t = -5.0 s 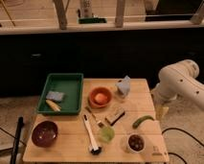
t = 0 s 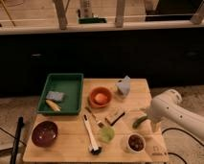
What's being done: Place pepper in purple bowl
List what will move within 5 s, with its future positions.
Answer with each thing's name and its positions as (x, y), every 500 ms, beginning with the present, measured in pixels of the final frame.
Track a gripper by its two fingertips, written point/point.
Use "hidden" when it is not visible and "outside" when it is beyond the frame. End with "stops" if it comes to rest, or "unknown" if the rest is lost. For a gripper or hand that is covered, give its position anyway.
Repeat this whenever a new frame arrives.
robot's right gripper: (154, 131)/(142, 112) (154, 131)/(141, 112) (153, 131)/(140, 112) (152, 131)/(139, 113) (152, 131)/(139, 113) (152, 131)/(139, 113) (152, 131)/(139, 113) (152, 131)/(139, 113) (150, 128)/(141, 116) (145, 123)/(144, 121) (146, 121)/(145, 119)

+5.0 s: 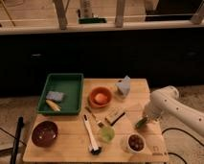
green chili pepper: (144, 121) (140, 121) (136, 121) (132, 121) (128, 121) (124, 121) (120, 121) (115, 121) (111, 121) (107, 121) (103, 121)
robot's right gripper: (146, 121)/(145, 119) (147, 118)/(146, 117) (144, 116)/(143, 115) (139, 116)/(138, 115) (133, 116)/(132, 115) (126, 118)/(125, 117) (119, 120)/(118, 119) (115, 119)/(114, 118) (110, 119)/(107, 117) (108, 118)/(104, 116) (105, 117)/(102, 116)

